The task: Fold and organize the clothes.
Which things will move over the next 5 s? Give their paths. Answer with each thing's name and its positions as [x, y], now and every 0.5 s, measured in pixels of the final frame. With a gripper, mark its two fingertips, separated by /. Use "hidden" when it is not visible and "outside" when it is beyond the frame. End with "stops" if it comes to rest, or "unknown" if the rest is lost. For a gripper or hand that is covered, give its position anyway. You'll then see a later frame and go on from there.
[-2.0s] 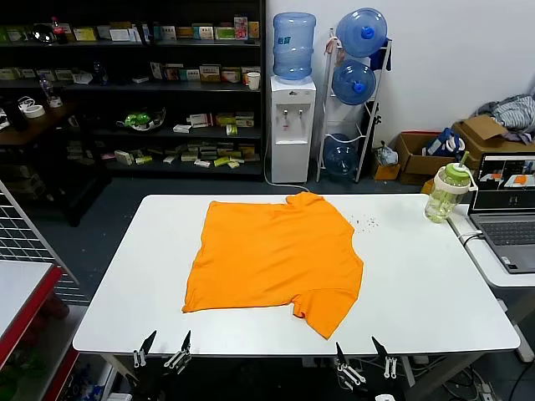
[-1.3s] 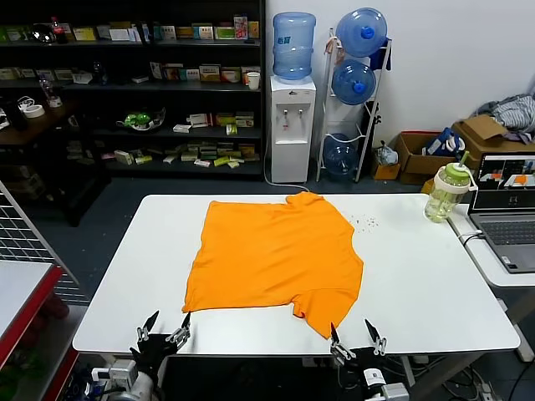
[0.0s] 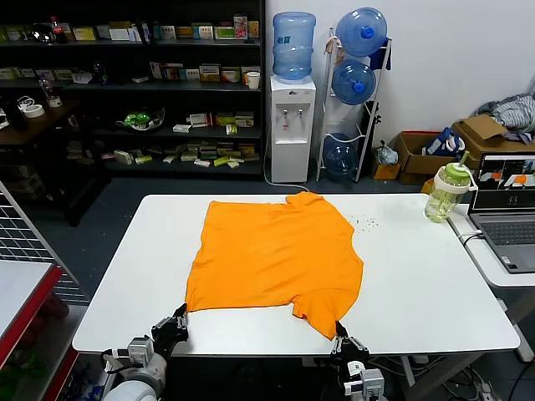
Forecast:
robot's left gripper: [183, 302]/[186, 302] [181, 307]/[183, 307] [178, 320]/[180, 319] [183, 285]/[185, 285] [187, 253]/[188, 253] [179, 252]/[191, 252] [174, 276]/[203, 276] [178, 285]/[206, 284] [190, 287]/[201, 287] [192, 285]/[194, 285] [184, 302]/[185, 302]
robot's right gripper: [339, 322]/[337, 322] [351, 327]/[348, 327] [362, 336]/[359, 337] [359, 283]/[356, 283] [348, 250]/[345, 250] [360, 251]/[340, 253] [379, 275]/[349, 277] [376, 284]/[349, 285] [367, 289]/[357, 289] [370, 288]/[367, 288] [380, 315]/[378, 315]

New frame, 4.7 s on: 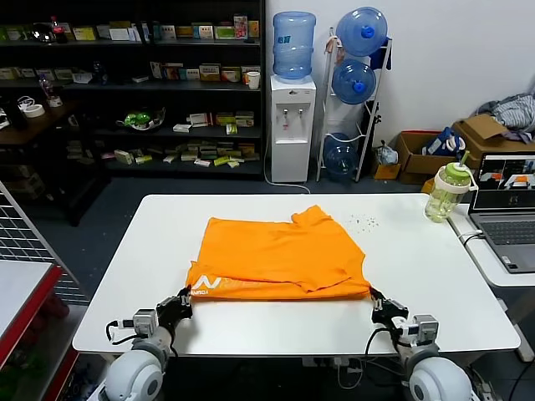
orange T-shirt: [278, 259] [282, 274] [285, 289] [286, 292] [286, 292] [286, 292] [286, 292] [285, 293] [285, 298] [285, 302] [285, 305]
robot's left gripper: [188, 284]/[190, 284] [184, 321]/[187, 321] [171, 313]/[192, 312] [179, 257]/[207, 255] [189, 243]/[215, 241] [192, 243]/[217, 242] [205, 243]/[214, 242] [207, 241]/[208, 241] [200, 241]/[201, 241] [202, 262]/[204, 262] [201, 284]/[204, 284]
robot's right gripper: [374, 292]/[371, 292] [388, 330]/[385, 330] [394, 309]/[372, 310] [362, 234]/[335, 234] [344, 230]/[320, 231] [335, 235]/[318, 236] [324, 236]/[321, 236] [325, 228]/[323, 228] [338, 238]/[336, 238] [347, 259]/[344, 259] [358, 278]/[349, 280]

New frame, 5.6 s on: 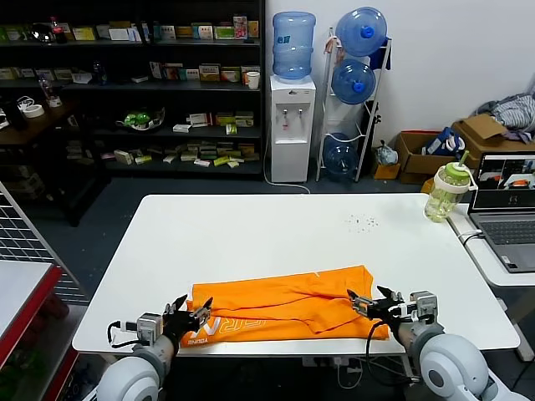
orange T-shirt: [285, 308] [285, 308] [283, 308] [266, 306] [213, 303] [173, 301] [203, 301] [207, 301] stops
robot's left gripper: [187, 295]/[212, 297] [185, 304]/[215, 306] [194, 307]/[208, 307] [190, 300]/[192, 300] [124, 287]/[127, 287] [97, 277]/[100, 277] [182, 284]/[185, 284] [217, 279]/[220, 279] [214, 278]/[230, 277] [160, 287]/[191, 285] [142, 293]/[170, 293]
robot's right gripper: [379, 289]/[349, 293] [380, 291]/[348, 293] [381, 292]/[349, 294] [380, 288]/[348, 290] [374, 285]/[343, 287] [375, 291]/[343, 293] [382, 303]/[349, 304] [383, 307]/[350, 308] stops

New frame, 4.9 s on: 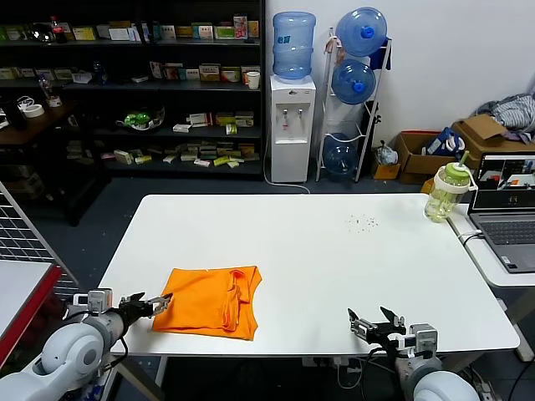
orange T-shirt: [209, 302] [209, 302] [208, 302] [190, 299] [158, 293] [127, 287] [116, 285] [171, 282] [248, 276] [285, 278] [291, 280]
robot's left gripper: [144, 293]/[173, 293] [143, 293]/[170, 294] [156, 291]/[172, 292] [166, 292]/[168, 292] [159, 284]/[161, 284] [96, 265]/[98, 265] [73, 256]/[75, 257] [189, 262]/[190, 262] [292, 256]/[294, 256] [330, 262]/[333, 262] [301, 237]/[319, 234]
robot's right gripper: [382, 310]/[349, 311] [381, 310]/[348, 311] [381, 309]/[348, 310] [379, 310]/[347, 311] [375, 305]/[343, 306] [374, 296]/[342, 298] [378, 296]/[345, 298] [392, 310]/[358, 309] [408, 318]/[373, 316] [413, 315]/[378, 313] [414, 282]/[380, 284]

